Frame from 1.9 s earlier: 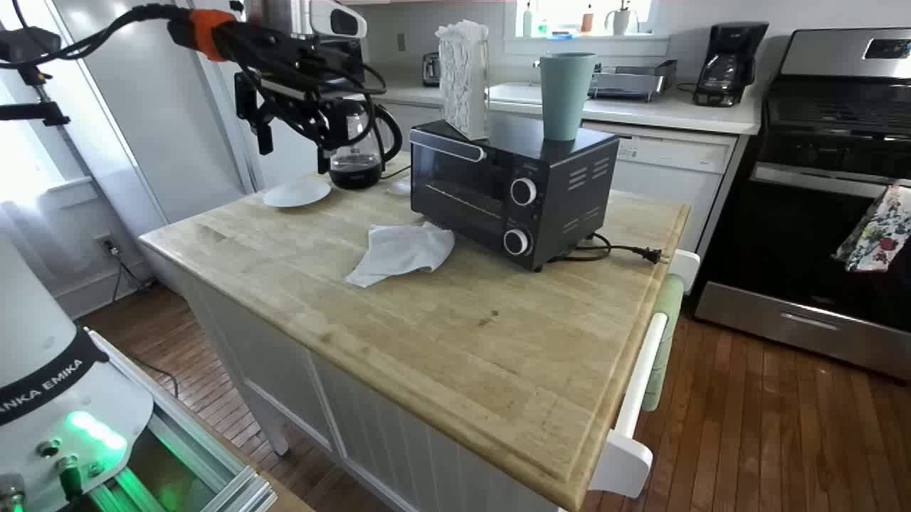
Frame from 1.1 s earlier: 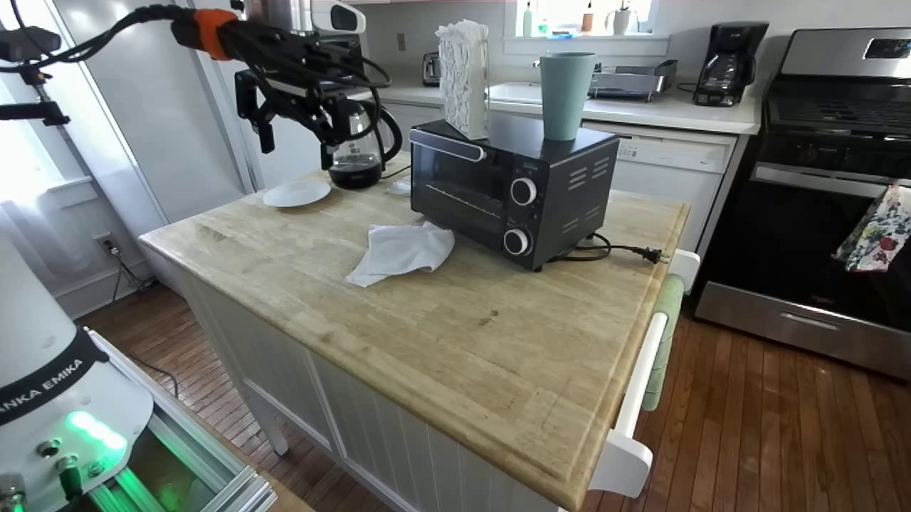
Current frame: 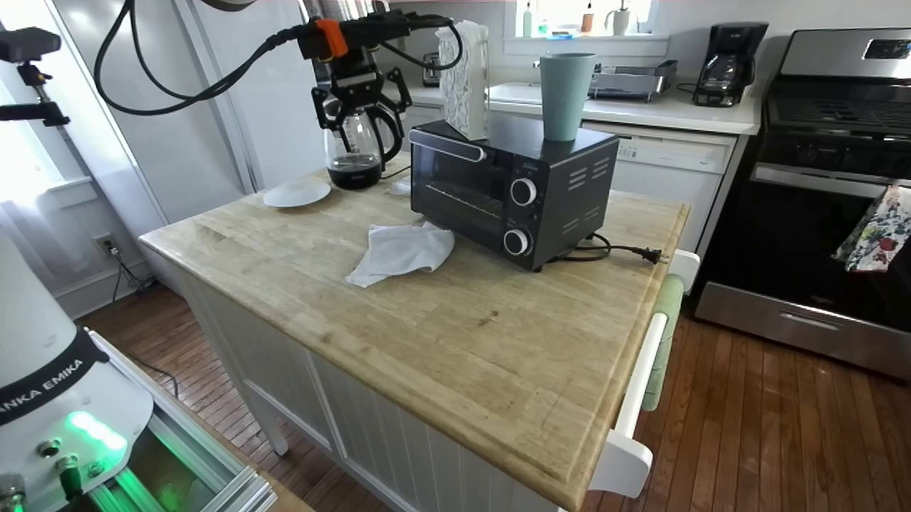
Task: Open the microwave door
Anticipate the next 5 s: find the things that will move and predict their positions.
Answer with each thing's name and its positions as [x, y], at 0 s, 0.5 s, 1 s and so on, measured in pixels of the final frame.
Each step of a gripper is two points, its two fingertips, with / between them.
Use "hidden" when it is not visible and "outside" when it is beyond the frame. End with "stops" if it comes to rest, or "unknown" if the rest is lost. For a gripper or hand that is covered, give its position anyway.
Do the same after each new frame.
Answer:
gripper: [401, 136]/[353, 150] [403, 132]/[356, 147] [419, 125]/[378, 146] [427, 132]/[388, 156] [429, 131]/[392, 156] [426, 148]/[387, 171] [406, 162]/[358, 178] [380, 187]/[327, 194] [395, 154]/[347, 167] [415, 126]/[376, 150] [425, 129]/[392, 157]

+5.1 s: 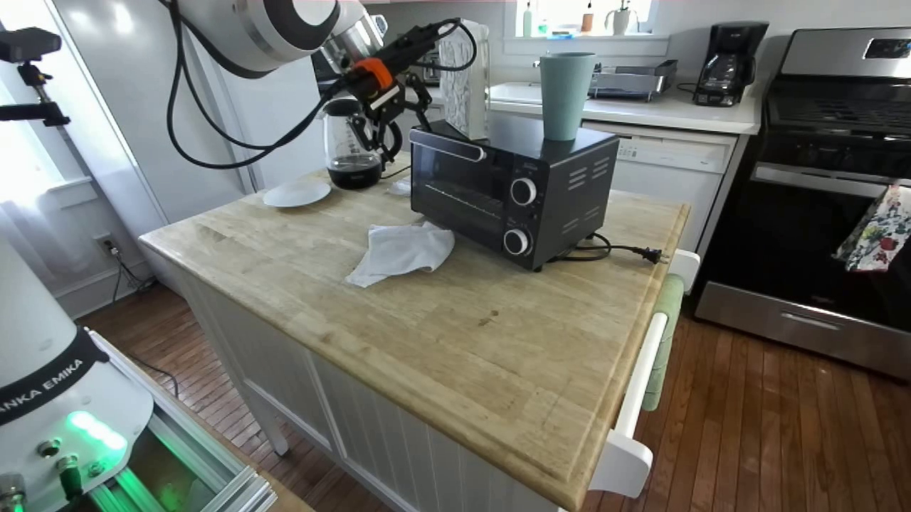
toaster oven glass door: [457, 186] [451, 189] [442, 195] [439, 199] [440, 197] [445, 194] [449, 191] [453, 189] stops
gripper: [427, 131]/[393, 159] [429, 147]/[392, 172] [414, 177]/[370, 193] [408, 182]/[362, 196] [406, 173]/[361, 190] [388, 160]/[344, 179] [383, 171]/[338, 190] [395, 142]/[354, 165] [400, 133]/[361, 159] [412, 131]/[378, 159] [422, 129]/[391, 159]

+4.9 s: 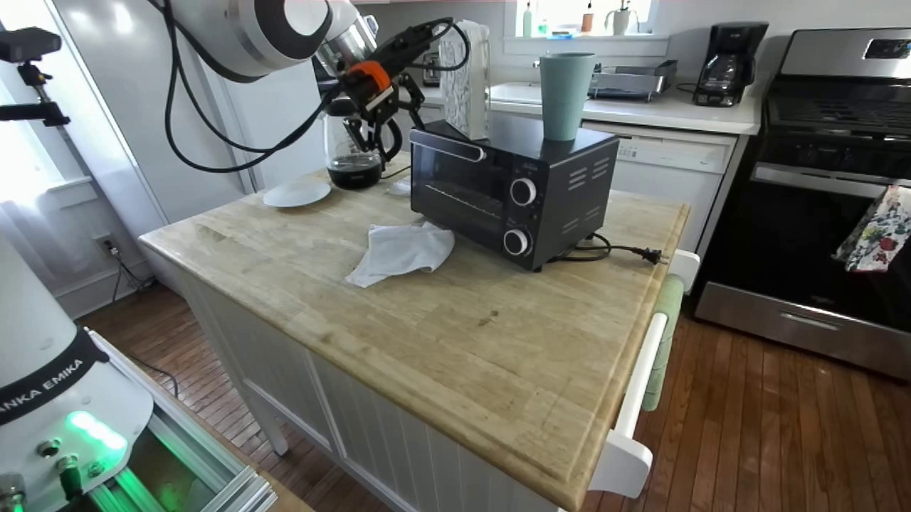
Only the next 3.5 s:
toaster oven glass door: [457, 186] [457, 186] [454, 188] [448, 191] [438, 199] [427, 218] [420, 240] [420, 242]
gripper: [420, 129]/[388, 158] [424, 134]/[392, 163] [421, 141]/[387, 167] [413, 146]/[375, 170] [394, 166]/[352, 186] [373, 188]/[328, 204] [366, 200]/[318, 214] [391, 181]/[336, 187]

